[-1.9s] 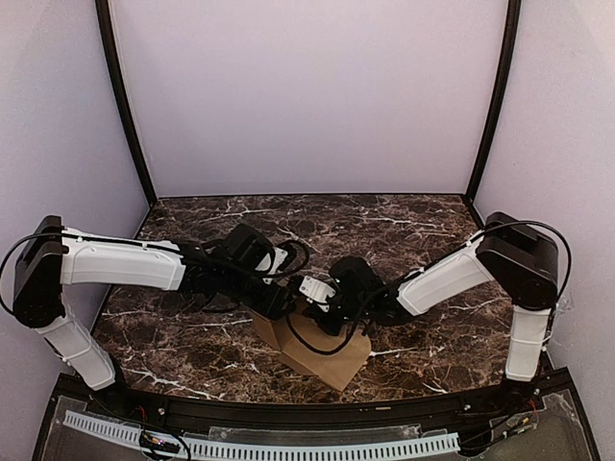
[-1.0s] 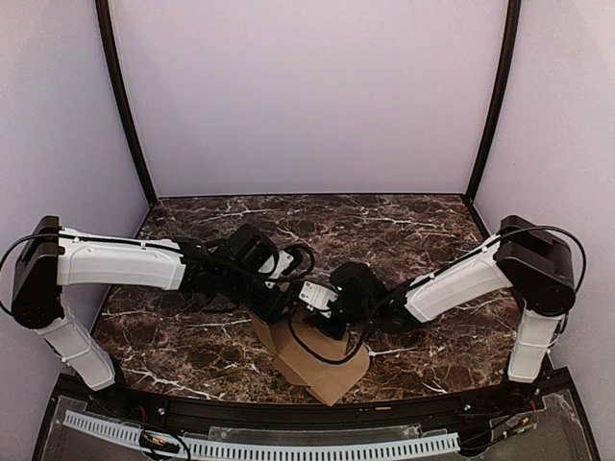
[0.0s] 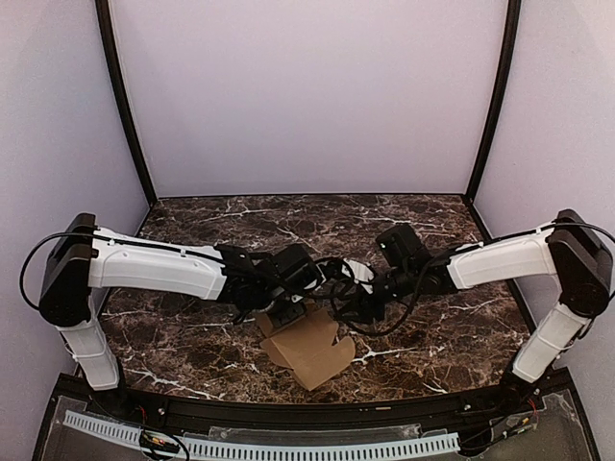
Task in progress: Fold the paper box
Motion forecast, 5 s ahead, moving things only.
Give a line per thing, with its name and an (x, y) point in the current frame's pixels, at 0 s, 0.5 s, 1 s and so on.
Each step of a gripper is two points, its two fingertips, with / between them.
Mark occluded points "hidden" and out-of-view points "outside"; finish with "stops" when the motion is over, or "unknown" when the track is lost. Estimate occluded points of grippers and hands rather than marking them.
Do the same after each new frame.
brown cardboard box: (305, 340) (301, 334) (297, 328) (294, 326) (293, 326) (293, 326) (293, 326) (292, 323) (291, 320) stops
left gripper: (304, 315)/(281, 328) (292, 305)/(272, 320) (283, 298)/(267, 313) (279, 299)/(263, 314) (275, 298)/(262, 312) (270, 297)/(262, 308) (264, 295)/(261, 304) (269, 288)/(266, 293) (268, 281)/(266, 287) (266, 280)/(265, 285) (267, 272)/(265, 277)
right gripper: (333, 315)/(340, 320) (314, 310)/(320, 316) (291, 299)/(296, 306) (282, 295)/(287, 301) (281, 297)/(287, 303) (282, 300)/(288, 307) (283, 303)/(288, 310) (277, 300)/(285, 307) (274, 300)/(283, 307) (274, 301)/(283, 308) (274, 290)/(284, 301)

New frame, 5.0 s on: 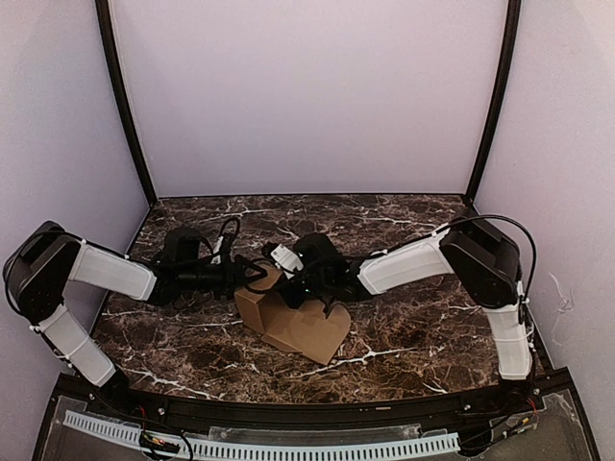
brown cardboard box: (291, 316) (292, 305) (293, 307) (294, 309) (294, 308) (310, 308) (332, 309) (335, 313) (338, 318) stops
left gripper: (267, 272)/(265, 277) (264, 258)/(263, 264) (265, 262)/(264, 268) (266, 266)/(264, 272) (266, 267)/(264, 272) (255, 262)/(253, 268) (242, 258)/(240, 262) (245, 250)/(243, 255) (249, 243)/(247, 247) (294, 229)/(293, 234) (349, 272)/(346, 279)
right gripper: (274, 289)/(284, 301) (274, 281)/(284, 293) (273, 284)/(284, 295) (273, 286)/(284, 297) (272, 286)/(283, 296) (286, 291)/(299, 299) (305, 298)/(320, 303) (311, 278)/(327, 281) (317, 257)/(333, 258) (367, 195)/(381, 197) (436, 222)/(449, 226)

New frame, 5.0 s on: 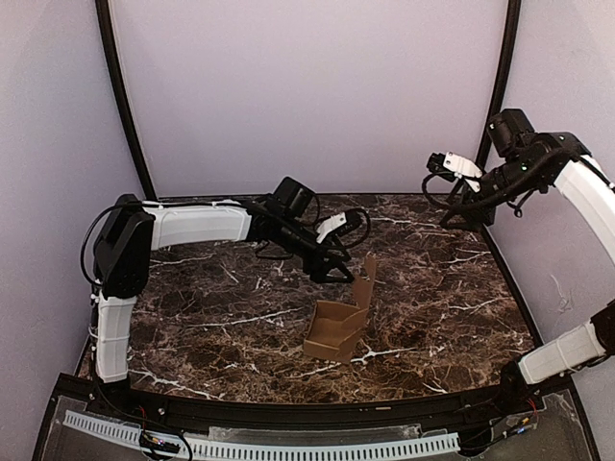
brown cardboard box: (340, 321) (338, 322) (351, 316) (345, 289) (327, 246) (326, 255) (326, 266) (322, 266) (323, 277) (324, 281) (324, 283)
left gripper: (353, 276)/(350, 282) (348, 291)/(344, 298) (360, 291)/(356, 297) (325, 268)/(320, 275) (301, 242)/(295, 251) (304, 247)/(299, 257) (311, 250)/(305, 260) (310, 251)/(305, 260) (317, 257)/(308, 269) (316, 262)/(308, 273) (315, 264)/(308, 275)
right gripper: (441, 225)/(454, 229) (441, 251)/(454, 255) (439, 255)/(452, 258) (419, 232)/(431, 236) (378, 237)/(389, 241) (358, 240)/(363, 247) (356, 251)/(359, 260) (352, 253)/(352, 264) (350, 257)/(352, 269) (353, 270)/(356, 278) (354, 280)/(357, 287)

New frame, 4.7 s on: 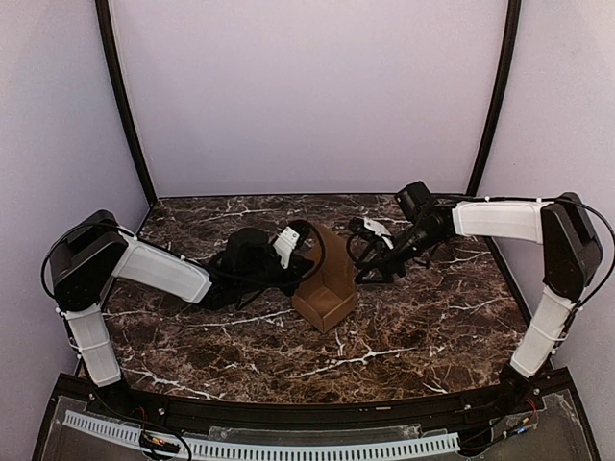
brown cardboard box: (324, 282) (324, 283) (322, 286) (320, 290) (319, 292) (319, 293) (318, 293) (314, 294) (310, 303) (307, 306) (305, 308)
left gripper: (314, 263)/(307, 275) (317, 264)/(309, 275) (318, 266)/(310, 276) (319, 268)/(311, 278) (321, 271)/(311, 280) (321, 271)/(311, 281) (319, 270)/(311, 280) (312, 273)/(305, 283) (298, 282)/(290, 293) (289, 287)/(283, 299) (288, 288)/(282, 300)
right gripper: (356, 277)/(358, 282) (353, 282)/(355, 290) (351, 284)/(353, 292) (348, 286)/(351, 293) (347, 289)/(349, 296) (345, 289)/(344, 308) (340, 287)/(337, 311) (338, 286)/(333, 307) (340, 287)/(334, 307) (342, 290)/(338, 305) (343, 293)/(339, 303)

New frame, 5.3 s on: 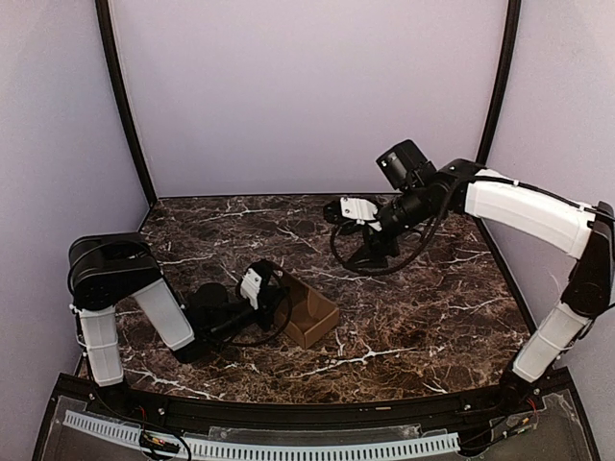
left gripper: (289, 290)/(283, 302) (288, 294)/(282, 306) (286, 301)/(282, 313) (286, 302)/(282, 315) (282, 313)/(276, 323) (241, 305)/(255, 318) (246, 300)/(259, 315) (264, 297)/(271, 311) (283, 295)/(283, 308) (293, 289)/(290, 308) (294, 292)/(290, 310)
right gripper: (346, 261)/(355, 267) (309, 217)/(321, 220) (297, 276)/(311, 281) (298, 291)/(312, 294) (296, 297)/(313, 299) (305, 313)/(322, 315) (310, 314)/(325, 316) (313, 311)/(327, 312) (315, 307)/(329, 307) (324, 278)/(334, 280) (327, 285)/(333, 290)

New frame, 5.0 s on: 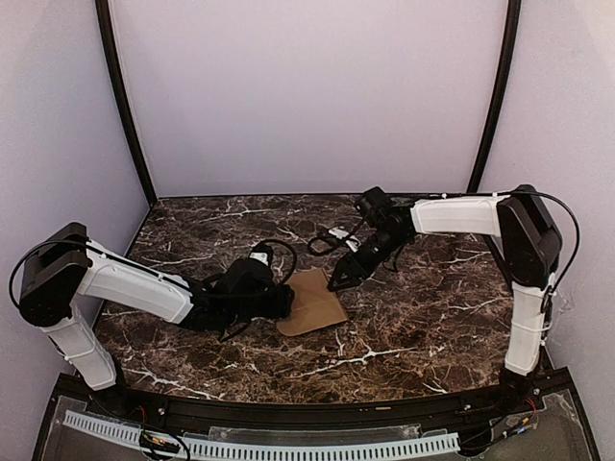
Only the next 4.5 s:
left gripper: (294, 292)/(290, 310) (301, 297)/(295, 311) (304, 302)/(298, 313) (302, 283)/(294, 295) (265, 279)/(258, 297) (279, 287)/(271, 305) (287, 288)/(280, 304) (289, 286)/(282, 294) (281, 290)/(273, 299) (303, 324)/(294, 334)
right gripper: (328, 286)/(332, 291) (325, 289)/(330, 294) (326, 291)/(331, 296) (335, 290)/(340, 295) (350, 270)/(358, 274) (334, 292)/(341, 297) (337, 307)/(342, 314) (341, 319)/(345, 326) (350, 313)/(354, 320) (357, 303)/(360, 308)

